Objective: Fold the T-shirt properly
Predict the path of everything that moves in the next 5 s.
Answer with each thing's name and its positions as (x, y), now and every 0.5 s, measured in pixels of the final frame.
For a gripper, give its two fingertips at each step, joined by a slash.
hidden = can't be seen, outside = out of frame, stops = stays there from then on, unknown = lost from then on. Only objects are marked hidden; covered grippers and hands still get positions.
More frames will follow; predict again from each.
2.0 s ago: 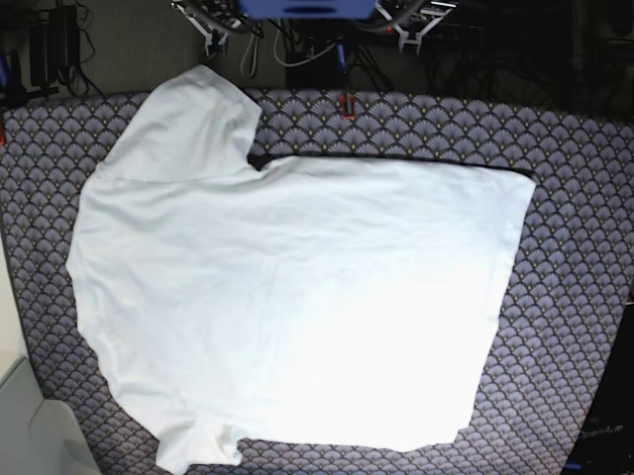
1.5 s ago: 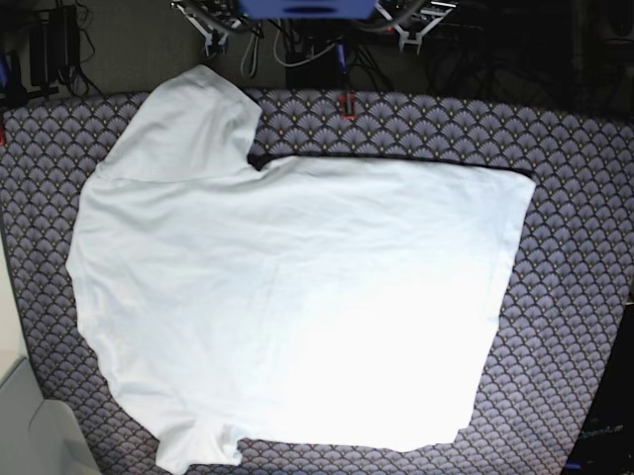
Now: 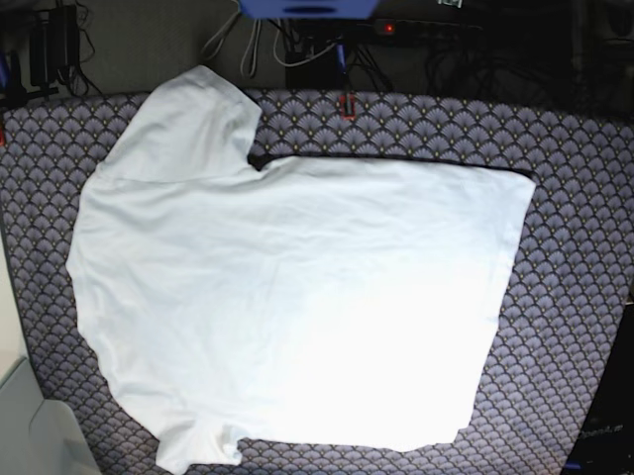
white T-shirt: (280, 285) (280, 285) (280, 285) (280, 285) (280, 285) (280, 285) (280, 285) (280, 285) (280, 285) (282, 282) (288, 270)
robot's left gripper: outside (487, 66)/(485, 66) (513, 82)/(465, 78) (547, 97)/(497, 96) (574, 100)/(525, 100) (598, 115)/(549, 120) (584, 189)/(539, 203) (552, 177)/(513, 194) (528, 183)/(488, 196) (512, 195)/(510, 196) (516, 158)/(513, 159)
robot's right gripper: outside (149, 34)/(146, 34) (170, 94)/(143, 100) (145, 134)/(120, 139) (148, 108)/(127, 109) (176, 109)/(155, 111) (167, 107)/(165, 108) (167, 107)/(165, 108) (167, 107)/(165, 108) (165, 107)/(162, 107) (173, 94)/(170, 95)

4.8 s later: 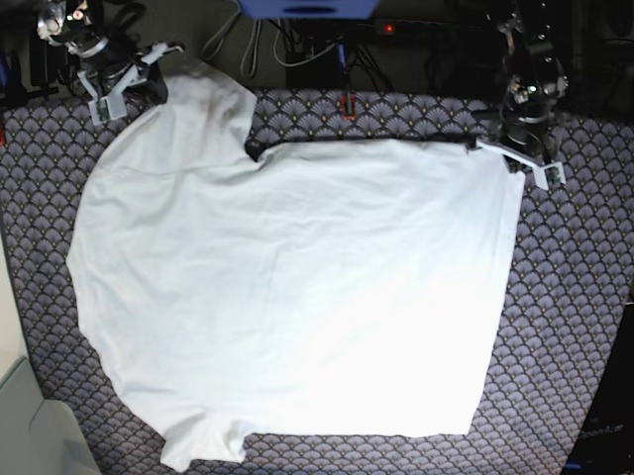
white T-shirt: (283, 278) (294, 257) (302, 247) (305, 248) (305, 258) (301, 273) (298, 280) (295, 284) stops
robot's left gripper: (512, 170)/(510, 171) (533, 145)/(530, 146) (548, 132)/(546, 133) (557, 143)/(555, 144) (565, 158)/(562, 159) (567, 200)/(564, 201) (558, 230)/(555, 231) (538, 245)/(535, 245) (535, 251)/(532, 252) (533, 259)/(531, 260) (533, 257)/(531, 258)
robot's right gripper: (166, 100)/(164, 100) (173, 75)/(170, 76) (161, 69)/(158, 70) (127, 96)/(124, 97) (93, 129)/(90, 130) (100, 177)/(97, 178) (97, 215)/(94, 216) (118, 213)/(115, 214) (129, 229)/(127, 230) (128, 236)/(126, 237) (152, 248)/(149, 250)

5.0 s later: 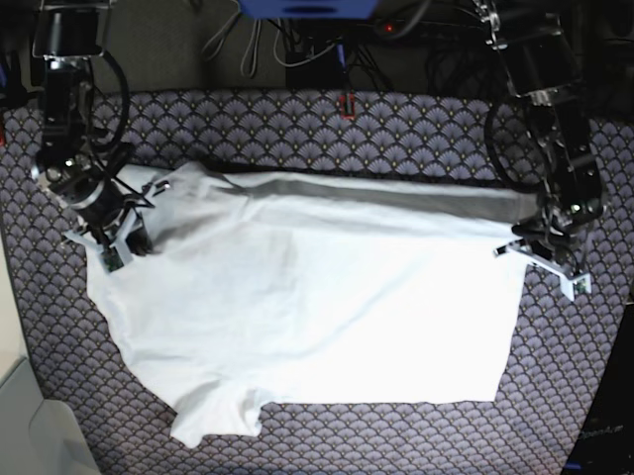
robot's left gripper: (533, 257)/(531, 258) (537, 259)/(534, 260) (540, 258)/(537, 259) (559, 257)/(523, 269) (545, 212)/(509, 223) (543, 198)/(508, 209) (539, 210)/(505, 222) (521, 223)/(518, 225) stops
robot's right gripper: (152, 248)/(149, 250) (152, 266)/(150, 267) (152, 264)/(148, 265) (154, 260)/(140, 267) (124, 224)/(109, 230) (115, 211)/(100, 216) (108, 211)/(93, 216) (104, 198)/(89, 204) (124, 183)/(100, 191) (120, 183)/(95, 190) (117, 182)/(103, 186)

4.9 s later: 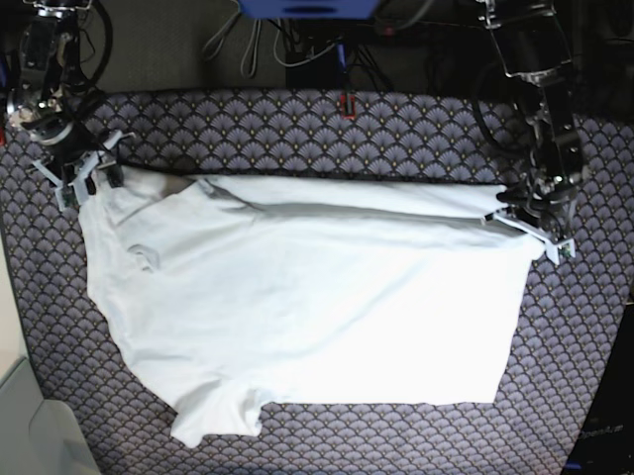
white T-shirt: (294, 290) (303, 278) (312, 266) (318, 263) (317, 264) (316, 258) (318, 251) (320, 244) (317, 238) stops
robot's left gripper: (521, 222)/(518, 224) (527, 213)/(524, 214) (538, 195)/(534, 196) (562, 199)/(558, 199) (552, 186)/(548, 186) (559, 187)/(555, 187) (557, 168)/(553, 168) (552, 158)/(548, 158) (547, 156)/(543, 155) (547, 154)/(543, 154) (558, 152)/(538, 150)
robot's right gripper: (122, 183)/(98, 190) (110, 182)/(107, 183) (101, 185)/(99, 187) (89, 174)/(87, 176) (73, 193)/(71, 194) (78, 171)/(75, 172) (86, 157)/(84, 158) (87, 156)/(84, 158) (94, 142)/(92, 143) (95, 128)/(93, 129) (97, 122)/(88, 127)

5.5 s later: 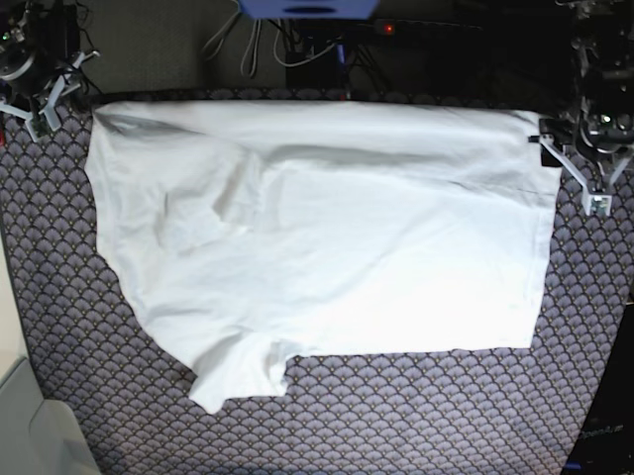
robot's left gripper: (587, 162)/(549, 160) (618, 248)/(579, 254) (572, 319)/(536, 328) (555, 311)/(522, 321) (542, 318)/(508, 325) (542, 315)/(510, 324) (534, 311)/(502, 321) (519, 315)/(516, 316) (524, 311)/(522, 312) (530, 319)/(527, 320) (533, 306)/(530, 307)
robot's right gripper: (86, 109)/(65, 121) (69, 222)/(46, 233) (127, 303)/(107, 313) (142, 308)/(117, 313) (148, 305)/(134, 307) (150, 307)/(147, 307) (150, 307)/(147, 307) (150, 307)/(147, 307) (143, 308)/(140, 308) (135, 307)/(132, 308) (139, 299)/(136, 301)

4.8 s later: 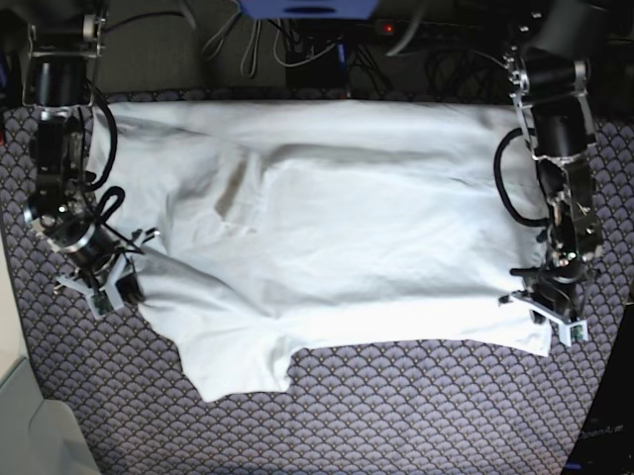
white T-shirt: (317, 228) (316, 217) (317, 207) (318, 196) (318, 186) (316, 183) (316, 176) (315, 172) (314, 168) stops
robot's left gripper: (537, 319)/(533, 320) (544, 302)/(541, 303) (553, 292)/(550, 293) (552, 261)/(549, 262) (562, 248)/(559, 249) (546, 230)/(543, 230) (553, 214)/(550, 214) (554, 212)/(551, 212) (552, 212)/(549, 212) (566, 199)/(542, 198) (560, 196)/(536, 191)
robot's right gripper: (143, 297)/(140, 298) (116, 292)/(113, 294) (119, 265)/(117, 267) (120, 247)/(117, 248) (114, 227)/(111, 228) (119, 209)/(116, 210) (120, 192)/(117, 194) (119, 176)/(117, 178) (113, 154)/(110, 156) (113, 155)/(110, 157) (109, 156)/(101, 162)

